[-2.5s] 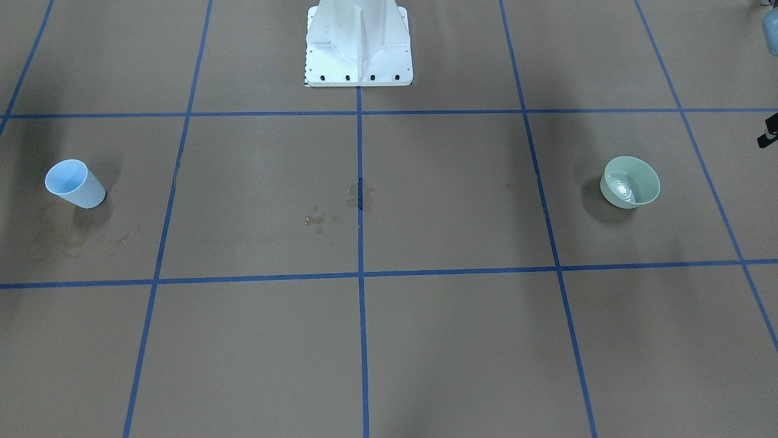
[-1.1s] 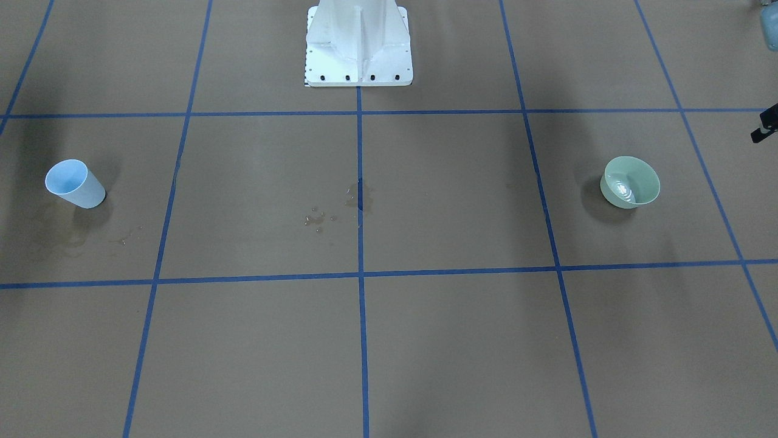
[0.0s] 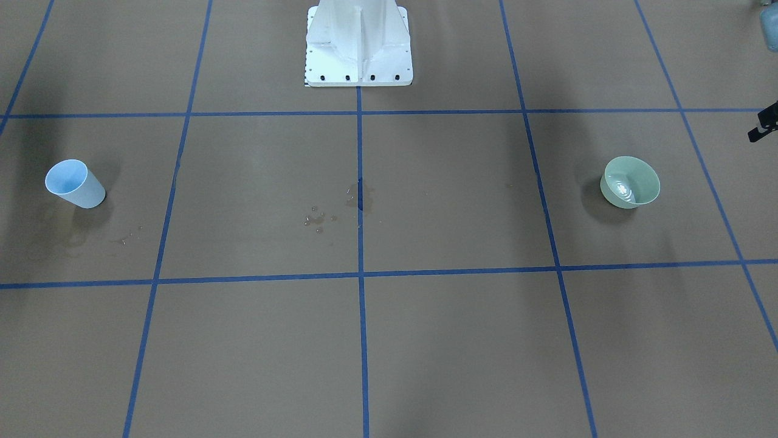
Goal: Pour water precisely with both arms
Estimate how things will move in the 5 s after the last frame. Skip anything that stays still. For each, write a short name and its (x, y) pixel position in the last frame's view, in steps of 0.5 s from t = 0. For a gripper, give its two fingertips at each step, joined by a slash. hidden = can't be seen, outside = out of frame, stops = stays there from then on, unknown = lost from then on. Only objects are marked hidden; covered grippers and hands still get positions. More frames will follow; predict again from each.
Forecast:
pale green bowl: (630, 183) (630, 183) (630, 183) (630, 183) (630, 183) (630, 183) (629, 182) (623, 182) (595, 187) (517, 190) (439, 193)
robot's left gripper: outside/(751, 139) outside/(751, 139) outside/(749, 139) (750, 156)/(709, 151) (732, 160)/(693, 155) (697, 172)/(660, 166) (675, 182)/(643, 175) (649, 184)/(641, 183) (592, 190)/(591, 190) (476, 187)/(475, 187) (402, 185)/(401, 185)
robot's right gripper: outside outside outside outside (18, 191)/outside (22, 189)/outside (21, 188)/outside (21, 188)/outside (15, 185)/outside stops

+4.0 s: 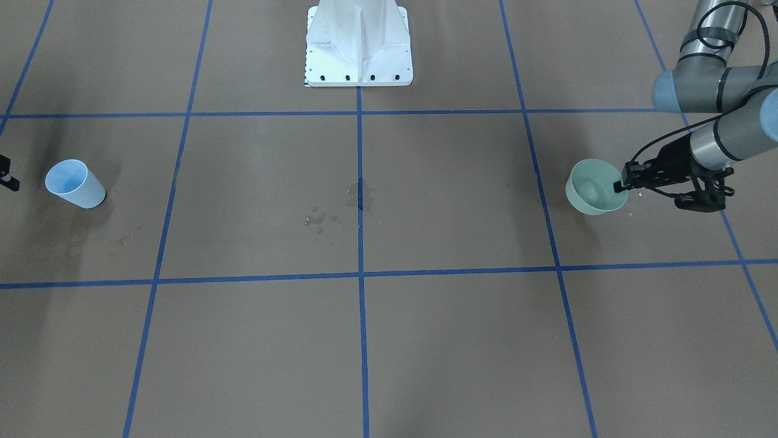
pale green bowl: (597, 187) (519, 190) (441, 193) (363, 196) stops
robot's left gripper: (594, 190)/(593, 190) (478, 187)/(477, 187) (403, 185)/(402, 185) (389, 188)/(382, 188) (404, 179)/(370, 180) (418, 172)/(378, 173) (421, 172)/(381, 173) (421, 172)/(382, 173) (423, 172)/(384, 174) (427, 174)/(388, 176) (429, 173)/(390, 175)
robot's right gripper: (15, 185)/outside (10, 183)/outside (9, 183)/outside (11, 183)/outside (29, 178)/outside (49, 156)/(6, 179) (59, 148)/(14, 170) (79, 149)/(36, 168) (93, 155)/(51, 173) (99, 164)/(57, 179) (101, 178)/(58, 193)

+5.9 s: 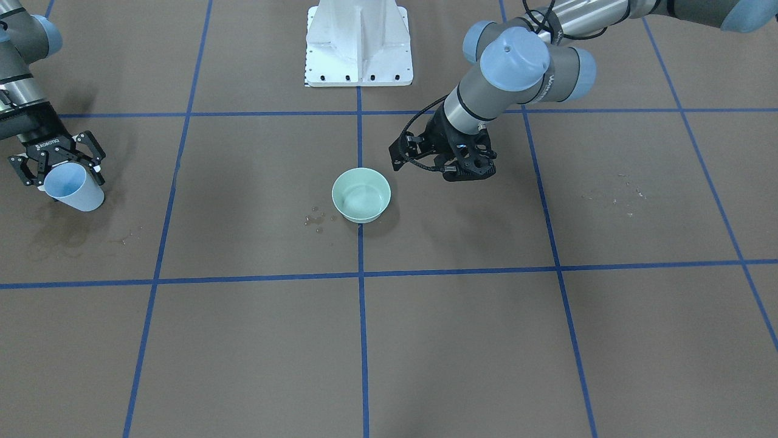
light blue cup: (74, 186) (85, 185) (96, 183) (140, 189) (214, 202) (258, 197) (297, 190) (304, 185) (309, 179) (312, 177) (309, 188)
robot's left gripper: (434, 165)/(396, 167) (435, 163)/(397, 164) (436, 163)/(398, 164) (442, 166)/(404, 168) (463, 177)/(426, 181) (494, 190)/(455, 194) (506, 194)/(469, 198) (522, 194)/(485, 198) (538, 195)/(501, 199) stops
robot's right gripper: (102, 185)/(62, 200) (100, 188)/(67, 200) (108, 184)/(76, 197) (157, 190)/(125, 204) (235, 205)/(203, 220) (292, 200)/(259, 212) (314, 193)/(282, 206) (319, 185)/(292, 201) (318, 175)/(298, 193) (313, 173)/(304, 193) (306, 182)/(305, 204)

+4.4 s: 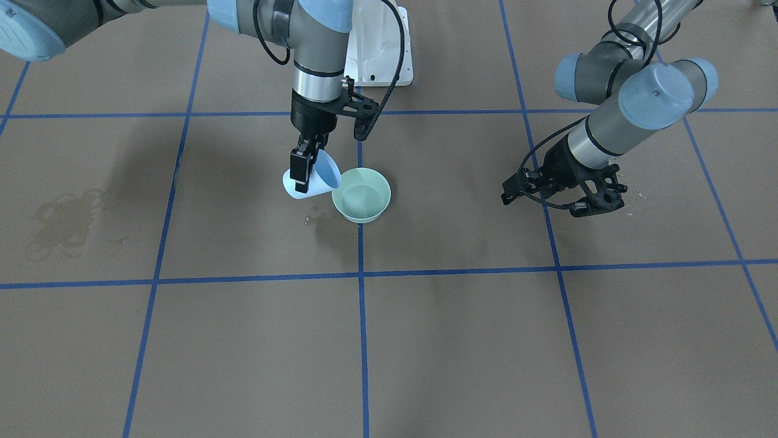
light blue cup: (312, 175) (309, 186) (309, 190) (313, 184) (318, 178) (318, 176) (315, 176) (311, 177) (292, 176) (222, 184) (116, 200)
robot's right gripper: (313, 172)/(302, 192) (308, 180)/(305, 202) (305, 185)/(308, 208) (315, 184)/(322, 208) (315, 175)/(327, 199) (308, 169)/(323, 194) (310, 170)/(325, 196) (320, 172)/(327, 196) (288, 170)/(273, 190) (217, 184)/(186, 201) (138, 199)/(97, 213)

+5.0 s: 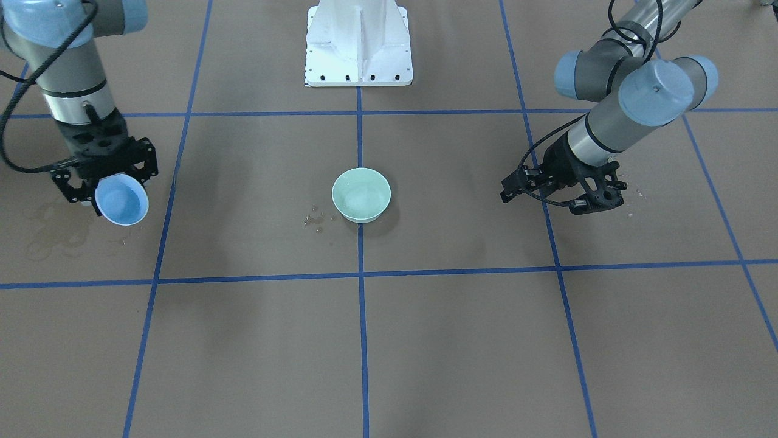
light blue cup: (122, 200) (58, 200) (45, 194) (39, 188) (34, 182) (37, 176) (41, 178) (46, 181) (50, 185) stops
robot's right gripper: (145, 198)/(106, 212) (85, 200)/(43, 212) (60, 199)/(24, 209) (55, 190)/(19, 200) (62, 186)/(25, 195) (63, 180)/(27, 188) (67, 182)/(31, 189) (71, 185)/(36, 191) (77, 190)/(42, 196) (79, 190)/(43, 197) (81, 184)/(35, 193)

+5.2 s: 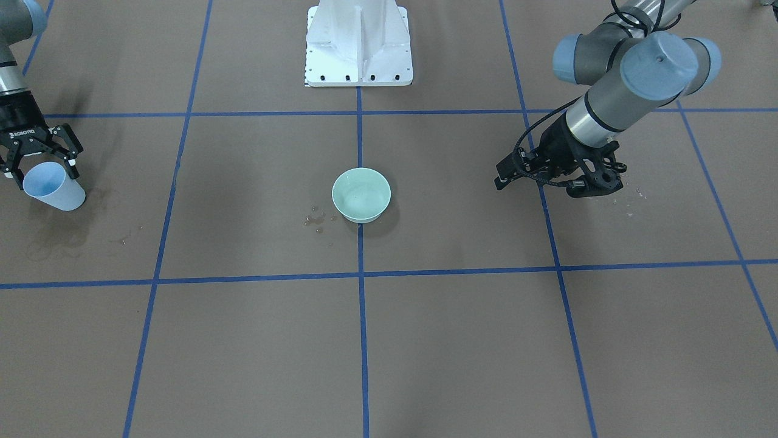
pale green bowl: (361, 196) (361, 196) (361, 196) (361, 196) (361, 196) (361, 196) (360, 196) (367, 195) (434, 184) (499, 176) (561, 182)
robot's left gripper: (536, 183)/(499, 186) (538, 183)/(501, 185) (538, 182)/(501, 184) (516, 178)/(479, 181) (459, 168)/(419, 170) (413, 179)/(373, 182) (407, 187)/(370, 190) (387, 190)/(382, 190) (400, 183)/(399, 183) (521, 176)/(520, 175) (620, 180)/(619, 180)
robot's right gripper: (76, 180)/(30, 189) (61, 167)/(15, 178) (48, 155)/(2, 166) (41, 153)/outside (10, 173)/outside outside outside outside outside stops

